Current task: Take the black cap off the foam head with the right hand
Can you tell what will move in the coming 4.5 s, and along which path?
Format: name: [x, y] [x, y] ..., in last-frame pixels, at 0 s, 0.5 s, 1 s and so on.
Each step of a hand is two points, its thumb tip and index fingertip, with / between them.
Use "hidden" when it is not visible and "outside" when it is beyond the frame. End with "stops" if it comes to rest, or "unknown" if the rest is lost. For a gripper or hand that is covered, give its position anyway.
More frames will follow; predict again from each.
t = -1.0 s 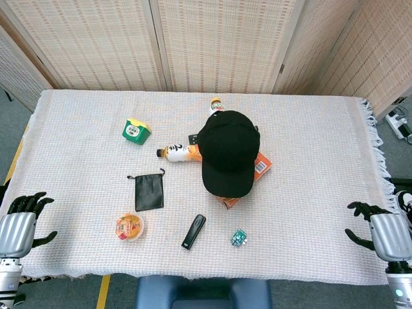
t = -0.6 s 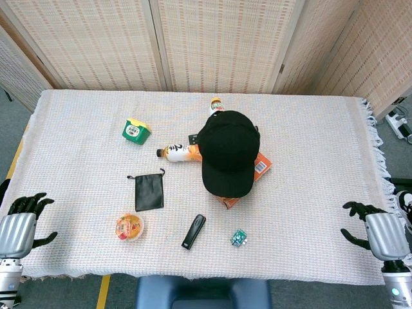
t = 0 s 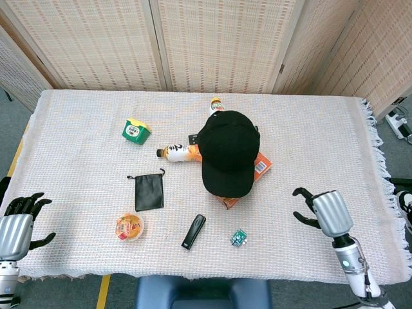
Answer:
black baseball cap: [228, 153] [228, 153] [227, 153] [227, 149] [231, 131] [250, 114] [274, 120] [284, 147] [286, 156] [286, 156]
left robot hand: [55, 234]/[51, 201] [56, 233]/[53, 200] [56, 233]/[53, 200] [56, 234]/[53, 201] [57, 234]/[55, 200] [60, 234]/[58, 200] [63, 234]/[62, 201] [64, 237]/[63, 202] [62, 237]/[60, 202] [60, 235]/[57, 201]
right robot hand: [294, 212]/[293, 194] [257, 202]/[255, 179] [241, 195]/[243, 172] [246, 187]/[241, 170] [255, 159]/[253, 149] [273, 136]/[272, 126] [294, 142]/[292, 130] [300, 170]/[299, 155] [295, 188]/[302, 154] [321, 215]/[336, 171]

